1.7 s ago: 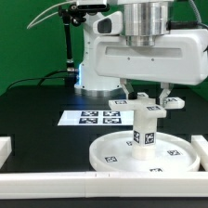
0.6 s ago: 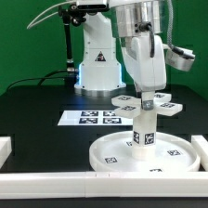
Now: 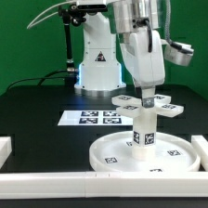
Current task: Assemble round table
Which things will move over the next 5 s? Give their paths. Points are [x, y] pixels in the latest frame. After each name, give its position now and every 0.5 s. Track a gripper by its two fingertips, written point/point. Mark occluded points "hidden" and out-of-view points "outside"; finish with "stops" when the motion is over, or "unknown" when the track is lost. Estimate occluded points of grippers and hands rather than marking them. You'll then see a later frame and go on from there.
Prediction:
gripper: [141, 97]/[148, 105] [142, 91]/[151, 98] [135, 92]/[163, 95] [130, 93]/[166, 93] [128, 95]/[166, 92] [128, 98]/[161, 92] [129, 99]/[148, 92] [128, 100]/[138, 92] [145, 101]/[139, 93] [157, 106]/[145, 97] [155, 107]/[144, 98]

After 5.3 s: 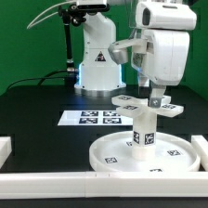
white cross-shaped table base: [148, 105] [148, 105] [143, 106] [139, 106] [137, 106] [136, 106] [136, 106] [136, 106] [135, 106] [137, 106] [142, 106]
white table leg: [144, 135] [144, 135] [140, 135] [137, 136] [134, 136] [134, 136] [135, 136] [135, 136] [134, 136] [137, 136] [142, 136]
round white tabletop: [145, 155] [145, 155] [141, 155] [137, 155] [135, 156] [135, 156] [135, 156] [135, 156] [135, 155] [137, 155] [142, 156]
gripper: [153, 106]/[144, 97] [149, 109]/[141, 100] [147, 110]/[139, 100] [144, 108]/[139, 102] [136, 109]/[133, 102] [131, 108]/[139, 102] [127, 106]/[144, 103] [122, 106]/[145, 104] [122, 105]/[147, 105] [125, 104]/[148, 106] [134, 103]/[150, 107]

